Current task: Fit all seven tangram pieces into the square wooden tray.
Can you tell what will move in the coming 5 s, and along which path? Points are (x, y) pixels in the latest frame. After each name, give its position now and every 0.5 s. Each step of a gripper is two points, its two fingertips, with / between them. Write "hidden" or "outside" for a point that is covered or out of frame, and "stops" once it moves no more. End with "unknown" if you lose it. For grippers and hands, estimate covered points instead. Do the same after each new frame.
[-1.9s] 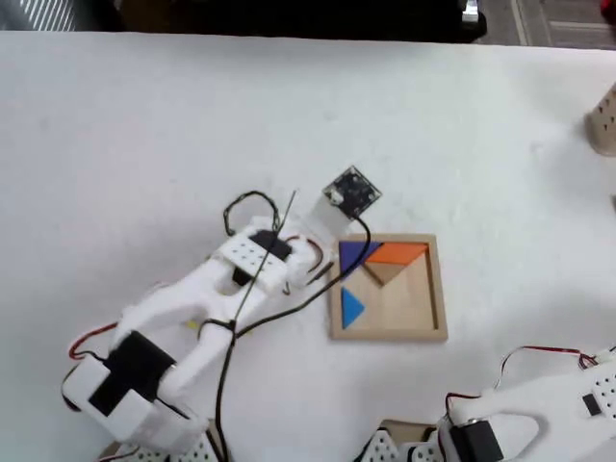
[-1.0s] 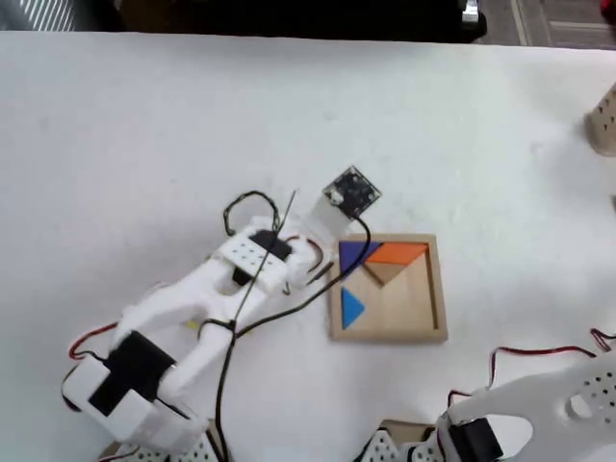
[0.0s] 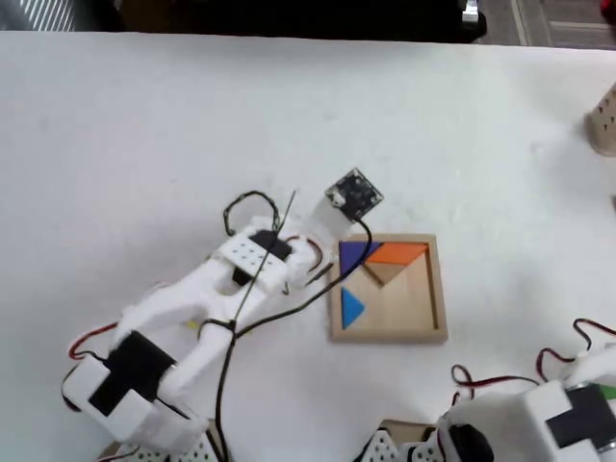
green square piece: (604, 388) hidden hidden hidden (462, 304) (403, 280) (369, 283) hidden hidden hidden (364, 285)
left gripper: (304, 263)/(312, 269) (304, 263)/(312, 269) (304, 263)/(312, 269) (274, 242)/(283, 248) (245, 222)/(254, 227) (237, 211)/(247, 215) stops
right gripper: outside outside outside outside (475, 294)/(449, 310) (415, 270)/(389, 288) (381, 272)/(357, 292) (374, 275)/(352, 297) (373, 276)/(351, 299) (378, 281)/(357, 304) (388, 288)/(367, 310)

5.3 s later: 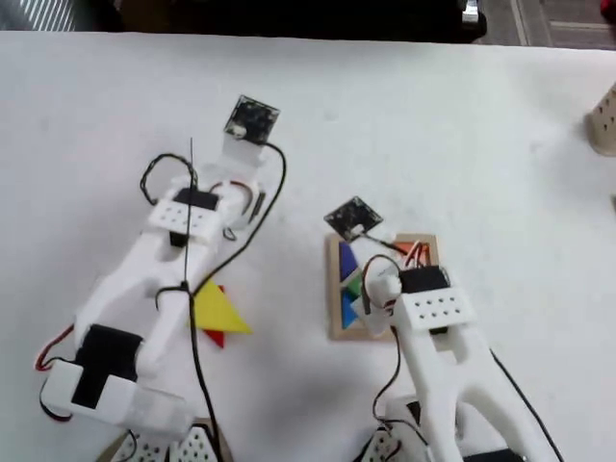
left gripper: (235, 209)/(244, 213) (235, 209)/(244, 213) (235, 209)/(244, 213) (235, 209)/(244, 213) (228, 208)/(238, 212) (211, 252)/(222, 256) (200, 285)/(231, 289) (192, 303)/(256, 307) (190, 311)/(264, 316) (191, 312)/(262, 318) (193, 306)/(241, 309)
right gripper: (390, 291)/(370, 312) (389, 290)/(369, 313) (397, 287)/(376, 308) (398, 277)/(376, 297) (402, 278)/(379, 298) (404, 282)/(381, 302) (403, 284)/(381, 305) (401, 286)/(380, 307) stops

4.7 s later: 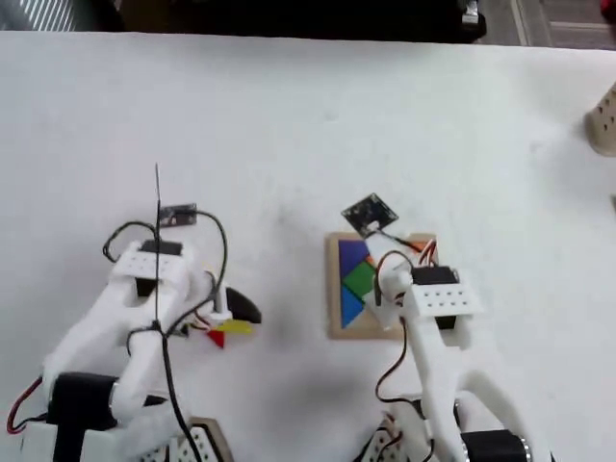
large yellow triangle: (215, 309) (220, 306) (227, 304) (243, 306) (252, 305) (253, 305) (255, 307) (260, 306) stops
left gripper: (191, 312)/(261, 320) (195, 302)/(228, 302) (199, 298)/(226, 298) (214, 299)/(251, 302) (227, 304)/(270, 312) (227, 304)/(274, 312) (229, 304)/(283, 312) (236, 304)/(271, 312) (240, 305)/(265, 314) (238, 307)/(276, 317) (237, 306)/(278, 317)

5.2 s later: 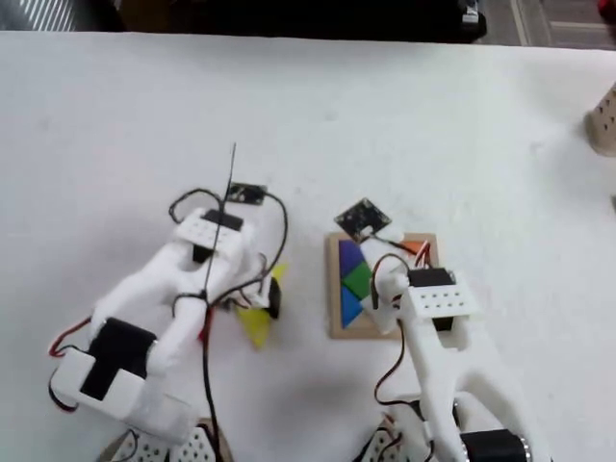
large yellow triangle: (259, 302) (256, 287) (256, 287) (256, 287) (256, 287) (256, 287) (256, 287) (255, 287) (252, 286) (252, 286) (246, 300)
left gripper: (236, 304)/(276, 316) (236, 291)/(277, 306) (232, 276)/(289, 297) (228, 263)/(288, 279) (234, 266)/(292, 283) (236, 268)/(291, 287) (237, 268)/(288, 293) (238, 268)/(283, 296) (240, 269)/(270, 293) (240, 269)/(270, 294) (233, 288)/(263, 310)

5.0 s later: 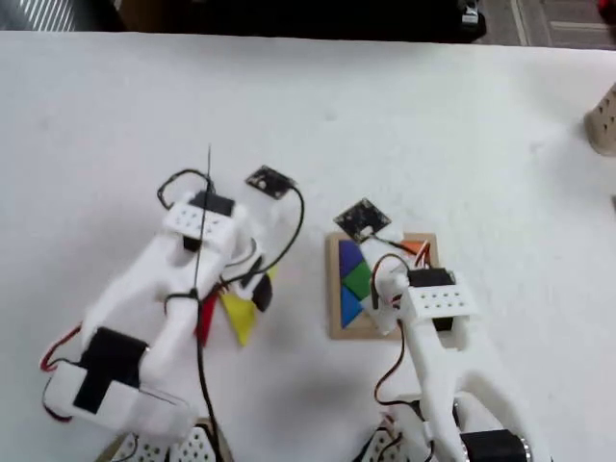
large yellow triangle: (246, 300) (246, 300) (246, 300) (246, 300) (246, 300) (246, 300) (246, 300) (246, 300) (255, 292) (270, 278) (288, 263)
large red triangle: (194, 302) (194, 302) (186, 300) (169, 300) (163, 299) stops
left gripper: (233, 288)/(263, 310) (207, 284)/(237, 299) (175, 279)/(208, 282) (145, 279)/(178, 274) (133, 279)/(166, 270) stops
right gripper: (397, 291)/(375, 312) (397, 291)/(375, 312) (348, 299)/(330, 322) (299, 306)/(281, 329) (277, 308)/(261, 332) (265, 303)/(248, 327) (256, 306)/(239, 330) (254, 310)/(238, 334) (263, 300)/(246, 324) (278, 284)/(261, 307) (307, 263)/(287, 284)

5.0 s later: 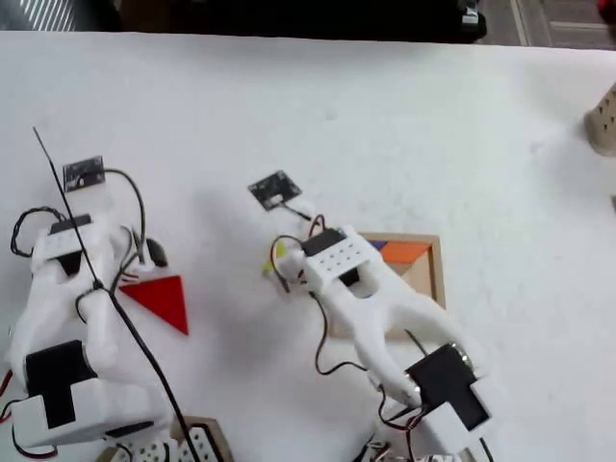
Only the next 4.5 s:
right gripper: (307, 263)/(287, 284) (280, 288)/(264, 312) (276, 278)/(259, 301) (275, 266)/(257, 289) (280, 258)/(262, 280) (276, 263)/(259, 286) (261, 277)/(244, 300) (254, 272)/(237, 295) (249, 263)/(232, 286) (256, 257)/(239, 280)

